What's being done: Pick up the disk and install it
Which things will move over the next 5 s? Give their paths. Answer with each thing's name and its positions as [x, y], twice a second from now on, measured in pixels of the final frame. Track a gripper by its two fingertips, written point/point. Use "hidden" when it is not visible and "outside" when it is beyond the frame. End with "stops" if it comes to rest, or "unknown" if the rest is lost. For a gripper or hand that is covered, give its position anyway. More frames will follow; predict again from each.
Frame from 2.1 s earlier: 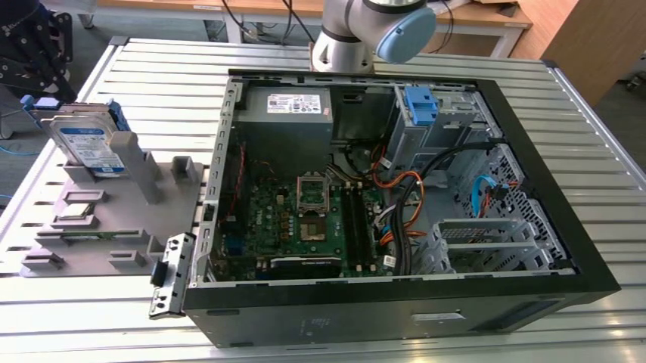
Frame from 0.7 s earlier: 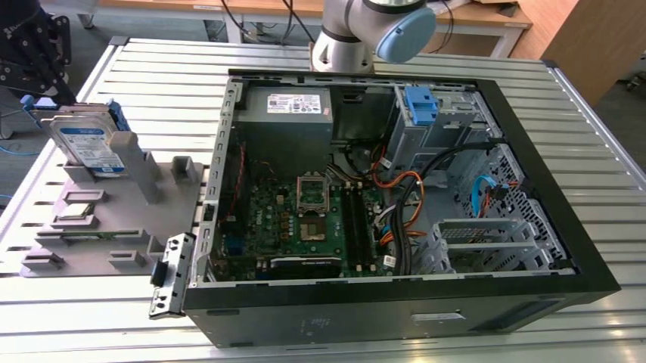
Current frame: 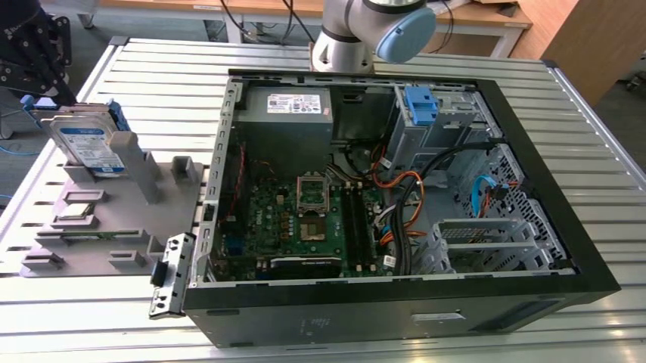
gripper: [69, 110]/[68, 110] [69, 110]/[68, 110] [72, 105]/[65, 115] [76, 100]/[60, 119] [77, 96]/[57, 121] [77, 97]/[58, 123] [78, 100]/[60, 126] [78, 102]/[62, 128] [79, 104]/[63, 130] [80, 107]/[66, 133] [81, 110]/[68, 136]

